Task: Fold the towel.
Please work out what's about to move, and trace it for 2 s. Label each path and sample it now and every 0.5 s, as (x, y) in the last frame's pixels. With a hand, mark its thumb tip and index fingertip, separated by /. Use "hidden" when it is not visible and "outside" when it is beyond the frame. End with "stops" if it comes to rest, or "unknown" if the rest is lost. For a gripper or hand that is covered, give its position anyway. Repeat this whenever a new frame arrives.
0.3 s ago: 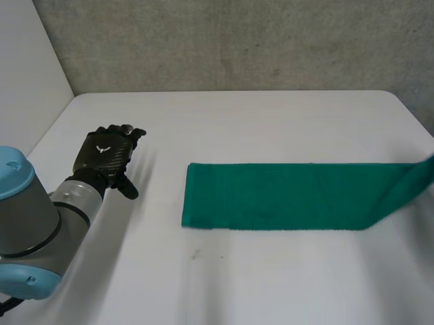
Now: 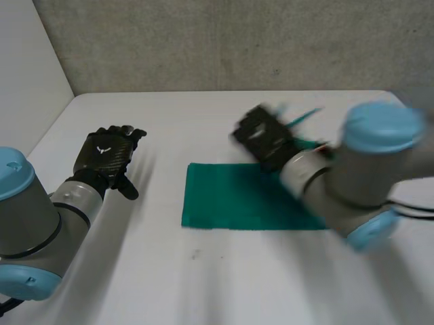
green towel: (259, 188) (256, 195) (261, 194) (237, 197) (223, 199)
left robot hand: (135, 196)/(145, 133) (139, 202)/(151, 139) (155, 209)/(170, 144) (180, 195)/(195, 131) (195, 187)/(210, 123)
right robot hand: (256, 150)/(237, 136) (280, 189)/(256, 136) (332, 218)/(328, 193) (276, 206)/(259, 160) (242, 198)/(218, 140)

